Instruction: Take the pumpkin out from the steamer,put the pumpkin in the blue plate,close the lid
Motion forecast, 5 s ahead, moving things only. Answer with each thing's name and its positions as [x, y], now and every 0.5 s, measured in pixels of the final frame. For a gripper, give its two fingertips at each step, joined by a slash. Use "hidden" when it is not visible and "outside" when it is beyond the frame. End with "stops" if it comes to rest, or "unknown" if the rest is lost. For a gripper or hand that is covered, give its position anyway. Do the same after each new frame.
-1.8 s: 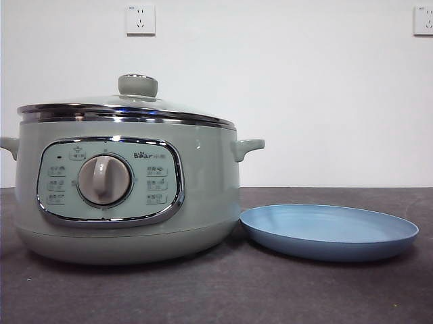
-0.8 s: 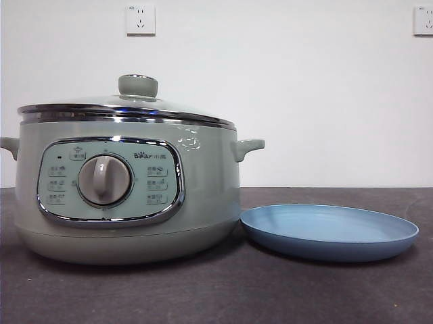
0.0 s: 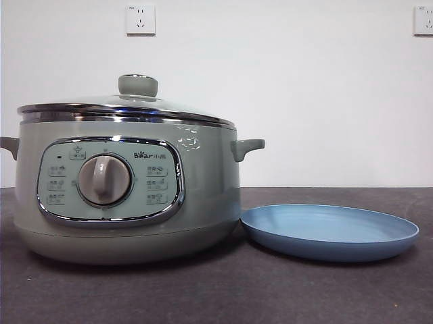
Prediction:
left gripper: outside outside [124, 82]/[168, 70] [126, 90]/[163, 84] [127, 94]/[157, 91] outside outside outside outside outside outside
right gripper: outside outside outside outside outside outside [227, 3]/[269, 22] [126, 44]/[190, 75] [98, 155]/[160, 167] [109, 161]/[160, 168] [219, 49]/[271, 55]

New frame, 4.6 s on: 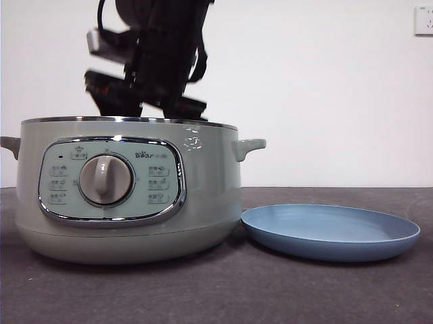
glass lid with knob: hidden hidden hidden hidden hidden [68, 3] [102, 56] [128, 100] [131, 108] stops
orange pumpkin: hidden [276, 30] [368, 57] [334, 179] [329, 214] stops
left gripper: outside outside outside outside outside outside [114, 49]/[143, 49] [128, 89]/[156, 86] [128, 92]/[162, 84] [83, 42]/[107, 32] outside
right gripper: [112, 159]/[161, 165] [249, 20]/[302, 26] [336, 56]/[394, 49] [303, 176]/[356, 171] [298, 213]/[351, 206] [297, 129]/[360, 135] [381, 26]/[397, 30] [413, 2]/[415, 5] [417, 4]/[420, 7] [419, 3]/[422, 6] outside

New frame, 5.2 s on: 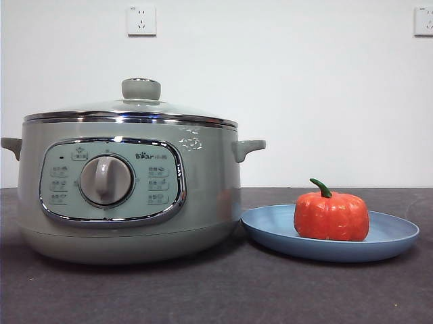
right gripper: outside [397, 3]/[400, 7] [399, 12]/[403, 19] [402, 19]/[406, 26] [402, 19]/[406, 26] [403, 18]/[407, 26] [403, 18]/[407, 26] [403, 18]/[407, 26] outside outside outside

